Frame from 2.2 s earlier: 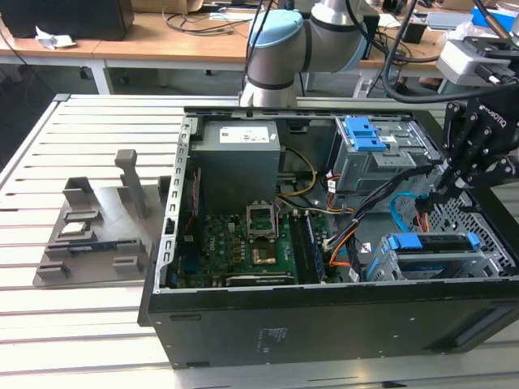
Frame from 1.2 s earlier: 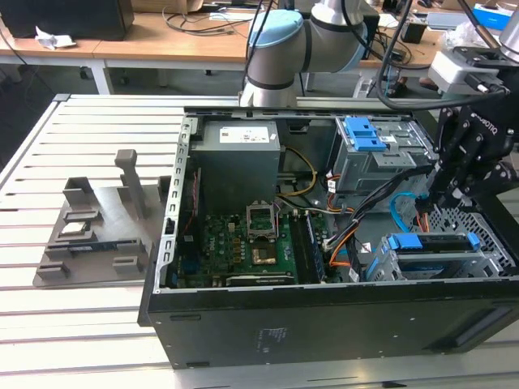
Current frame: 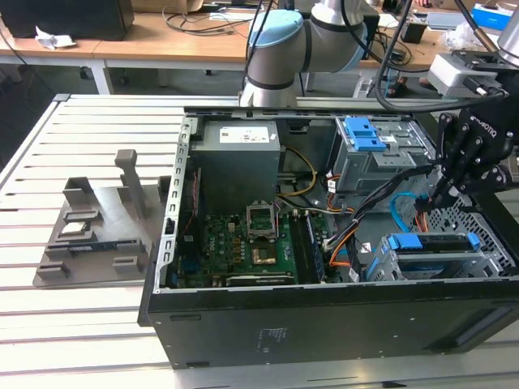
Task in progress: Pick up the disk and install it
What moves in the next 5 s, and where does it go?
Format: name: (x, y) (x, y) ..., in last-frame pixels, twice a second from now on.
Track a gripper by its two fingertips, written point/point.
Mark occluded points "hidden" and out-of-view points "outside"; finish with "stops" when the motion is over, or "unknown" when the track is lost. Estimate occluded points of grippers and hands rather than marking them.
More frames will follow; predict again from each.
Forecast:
red and black SATA power cable: (423, 217) (427, 219) (431, 221) (435, 223) (440, 224) stops
black two-finger gripper: (417, 205)/(420, 211) (423, 211)/(427, 217) (430, 217)/(433, 223) (436, 223)/(440, 230) (443, 229)/(447, 236) (443, 231)/(447, 237) (443, 231)/(447, 237) (445, 226)/(450, 233) (448, 222)/(453, 229) (450, 217)/(455, 225) (453, 210)/(458, 218)

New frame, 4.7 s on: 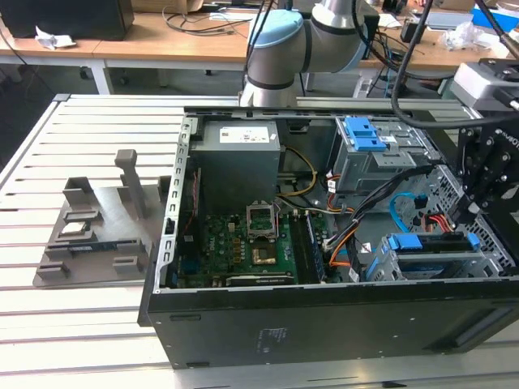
black two-finger gripper: (451, 216)/(457, 224) (454, 207)/(459, 215) (454, 205)/(460, 213) (454, 204)/(462, 215) (453, 200)/(467, 219) (443, 199)/(457, 217) (431, 198)/(443, 215) (420, 198)/(428, 212) (408, 197)/(414, 209) (409, 199)/(414, 209) (411, 210)/(416, 219)

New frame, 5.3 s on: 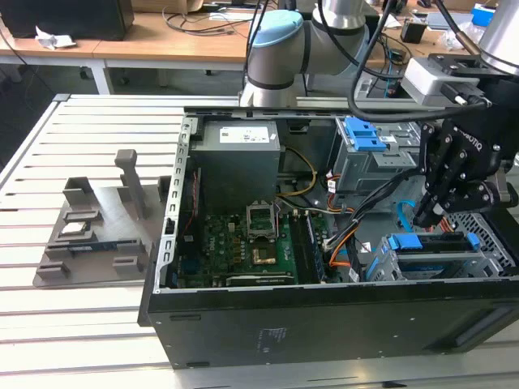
blue SATA data cable: (410, 216) (414, 216) (417, 217) stops
black two-finger gripper: (414, 219)/(418, 227) (420, 223)/(425, 231) (425, 227)/(430, 235) (427, 228)/(432, 236) stops

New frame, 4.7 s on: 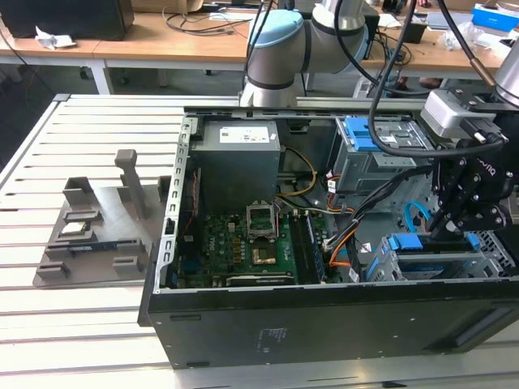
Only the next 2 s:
black two-finger gripper: (427, 230)/(432, 238) (426, 230)/(433, 241) (433, 216)/(441, 226) (440, 206)/(447, 215) (444, 200)/(452, 209)

